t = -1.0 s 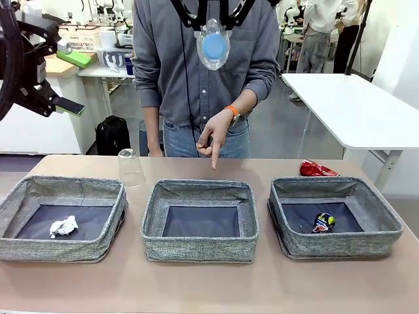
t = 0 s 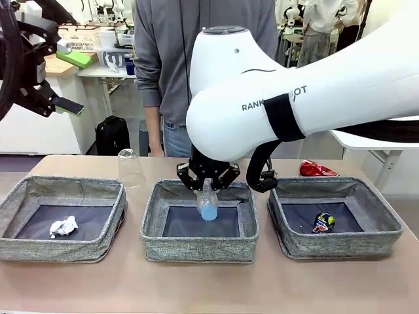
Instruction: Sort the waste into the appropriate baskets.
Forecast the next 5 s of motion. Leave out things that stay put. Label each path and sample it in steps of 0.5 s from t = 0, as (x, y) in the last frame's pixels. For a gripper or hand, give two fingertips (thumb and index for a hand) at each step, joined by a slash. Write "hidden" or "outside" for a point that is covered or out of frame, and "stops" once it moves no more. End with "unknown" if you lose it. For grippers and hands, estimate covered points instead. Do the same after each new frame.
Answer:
clear plastic bottle with blue cap: (208, 201) (209, 204) (211, 207) (213, 210) (215, 213) (217, 217) stops
hand on the left: (164, 162)/(159, 171) (161, 161)/(156, 171) (157, 161)/(153, 170) (154, 160)/(150, 170) (151, 159)/(147, 170) (148, 159)/(144, 170) (149, 159)/(144, 170) (157, 159)/(153, 170) (165, 159)/(162, 171) (166, 160)/(163, 171) (171, 158)/(166, 167)
hand on the right: outside outside outside outside outside outside (228, 160)/(231, 171) (233, 161)/(235, 171) (243, 161)/(245, 171) stops
robot's right gripper: (210, 199)/(201, 199) (216, 191)/(198, 190) (222, 190)/(192, 189) (226, 185)/(189, 182) (227, 178)/(190, 171) (227, 178)/(190, 171) (222, 176)/(186, 164) (217, 146)/(201, 107) (223, 132)/(226, 81) (219, 136)/(218, 88) (219, 136)/(218, 87)

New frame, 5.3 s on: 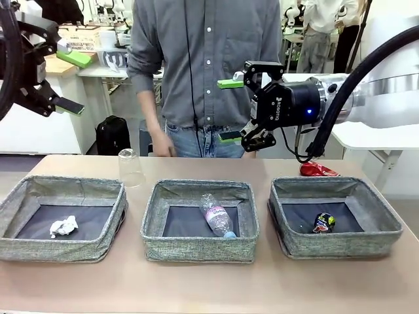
hand on the left: (175, 156)/(170, 165) (172, 152)/(160, 162) (168, 148)/(151, 159) (164, 144)/(142, 156) stops
robot's left gripper: (88, 65)/(83, 109) (88, 65)/(83, 109) (88, 67)/(82, 108) (74, 67)/(67, 76) (77, 76)/(71, 83) (40, 113)/(60, 108) (41, 111)/(58, 108) (70, 143)/(82, 122) (86, 148)/(97, 133) (92, 154)/(101, 138) (102, 158)/(109, 141)

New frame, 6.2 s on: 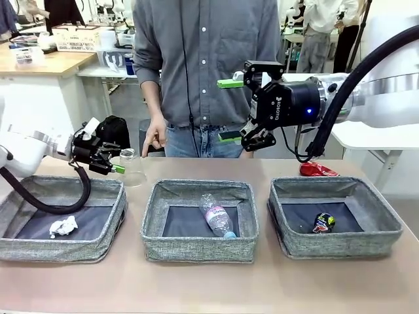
clear plastic cup: (132, 168) (134, 167) (134, 167) (135, 167) (135, 166) (129, 138) (116, 121) (127, 121) (153, 120) (182, 130) (189, 140)
hand on the left: (163, 145)/(143, 158) (164, 146)/(145, 158) (164, 146)/(145, 158) (163, 146)/(145, 158) (162, 146)/(145, 158) (157, 153)/(145, 163) (152, 159)/(146, 168) (147, 160)/(143, 170) (150, 160)/(146, 170) (163, 160)/(160, 171) (167, 160)/(163, 171)
hand on the right: (240, 162)/(242, 171) (240, 162)/(242, 171) (239, 162)/(242, 171) (238, 162)/(241, 171) (237, 162)/(240, 171) (231, 161)/(234, 171) (224, 160)/(226, 171) (222, 160)/(224, 171) (226, 161)/(228, 171) (238, 162)/(241, 172) (242, 163)/(245, 172)
robot's left gripper: (123, 172)/(129, 157) (129, 171)/(135, 156) (133, 172)/(138, 159) (135, 171)/(140, 161) (136, 170)/(140, 161) (131, 146)/(135, 137) (114, 124)/(119, 114) (123, 126)/(128, 116) (159, 122)/(159, 113) (200, 135)/(197, 131) (198, 141)/(191, 139)
robot's right gripper: (220, 136)/(219, 87) (220, 136)/(219, 87) (220, 136)/(219, 87) (220, 136)/(219, 87) (220, 136)/(219, 87) (220, 136)/(219, 87) (220, 136)/(218, 87) (220, 136)/(219, 87) (220, 135)/(218, 87) (220, 136)/(219, 87) (265, 145)/(253, 102)

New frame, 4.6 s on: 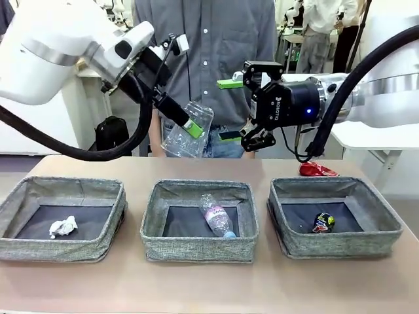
clear plastic cup: (188, 132) (189, 142) (191, 136) (193, 108) (202, 113) (217, 104) (202, 89) (187, 74) (198, 69) stops
hand on the left: (166, 160)/(162, 171) (167, 160)/(164, 171) (168, 160)/(164, 171) (168, 160)/(164, 171) (167, 160)/(164, 171) (166, 160)/(163, 171) (166, 160)/(163, 171) (166, 160)/(162, 171) (166, 160)/(162, 171) (168, 159)/(165, 169) (182, 150)/(179, 162)
robot's left gripper: (200, 133)/(197, 130) (199, 145)/(190, 144) (208, 129)/(187, 127) (216, 95)/(192, 93) (221, 109)/(194, 114) (242, 99)/(212, 107) (200, 91)/(166, 91) (213, 71)/(182, 71) (215, 71)/(186, 71) stops
robot's right gripper: (220, 136)/(219, 87) (288, 152)/(274, 111) (354, 159)/(345, 117) (349, 165)/(337, 123) stops

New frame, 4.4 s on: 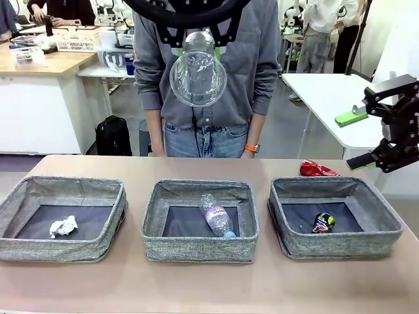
clear plastic cup: (198, 71) (198, 71) (198, 71) (198, 71) (199, 73) (196, 93) (191, 126) (186, 158) (188, 169) (188, 177) (182, 193)
hand on the left: (166, 160)/(162, 171) (179, 152)/(176, 164) (192, 144)/(190, 156) (200, 150)/(190, 169) (203, 154)/(190, 176) (203, 154)/(191, 175) (203, 154)/(190, 175) (202, 154)/(190, 175) (202, 154)/(190, 175) (201, 154)/(189, 174) (199, 152)/(188, 170)
robot's left gripper: (217, 70)/(187, 70) (217, 69)/(187, 70) (217, 69)/(187, 70) (217, 69)/(187, 70) (217, 72)/(188, 73) (216, 82)/(188, 82) (205, 145)/(182, 145) (197, 162)/(175, 164) (201, 164)/(181, 165) (204, 167)/(179, 169) (208, 166)/(175, 168)

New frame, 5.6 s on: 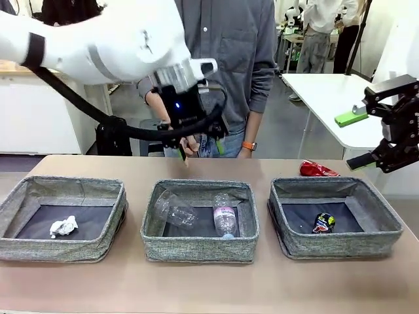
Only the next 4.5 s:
hand on the left: (196, 149)/(187, 166) (174, 154)/(167, 168) (151, 159)/(147, 170) (147, 160)/(143, 171) (151, 160)/(147, 171) (162, 160)/(158, 171) stops
hand on the right: (236, 162)/(239, 172) (228, 161)/(231, 171) (220, 160)/(223, 170) (219, 160)/(221, 170) (223, 157)/(225, 166) (230, 145)/(235, 150) (255, 145)/(269, 152) (280, 145)/(302, 153) stops
robot's left gripper: (221, 149)/(187, 156) (163, 91)/(141, 120) (92, 96)/(88, 136) stops
robot's right gripper: (349, 165)/(337, 123) (349, 165)/(337, 123) (349, 165)/(337, 123) (349, 165)/(337, 123) (349, 165)/(337, 123) (349, 165)/(337, 123) (349, 165)/(337, 123) (349, 165)/(337, 123) (356, 175)/(336, 143) (386, 164)/(357, 170)

